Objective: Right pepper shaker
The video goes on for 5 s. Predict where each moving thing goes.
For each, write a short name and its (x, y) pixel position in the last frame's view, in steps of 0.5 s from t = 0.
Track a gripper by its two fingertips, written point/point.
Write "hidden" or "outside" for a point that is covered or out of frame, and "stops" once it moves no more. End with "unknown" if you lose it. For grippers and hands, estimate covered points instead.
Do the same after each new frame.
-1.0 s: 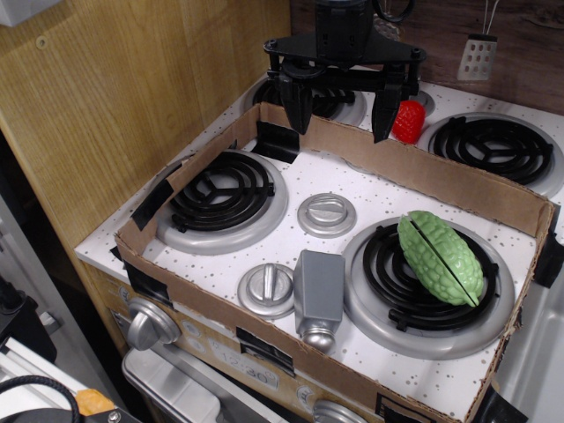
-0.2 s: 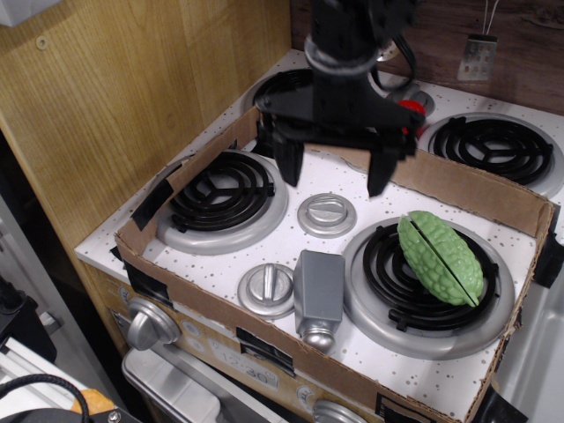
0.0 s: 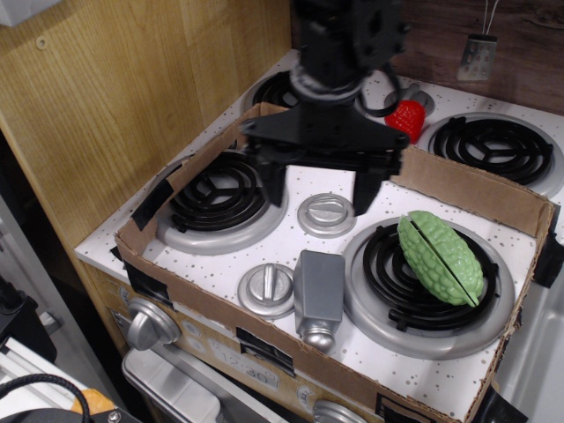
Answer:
gray pepper shaker with silver cap: (319, 298) (319, 298) (319, 298) (322, 300) (323, 299) (318, 256) (313, 214) (311, 194) (290, 204) (291, 214) (292, 225)
black robot gripper: (277, 206)/(358, 215) (278, 267)/(359, 273) (279, 328)/(360, 330) (283, 336)/(351, 339) (295, 338)/(347, 340) (291, 289)/(344, 290) (286, 241)/(340, 240) (285, 210)/(336, 210) (265, 211)/(315, 210) (265, 220)/(316, 219) (265, 230)/(318, 229)

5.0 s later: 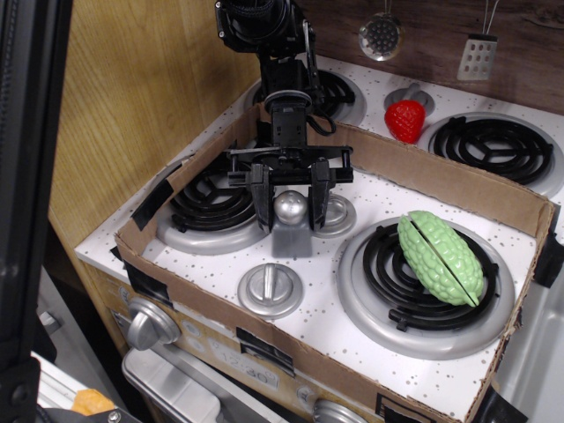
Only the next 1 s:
black robot gripper: (265, 230)/(318, 229) (264, 243)/(331, 242) (260, 216)/(326, 213)

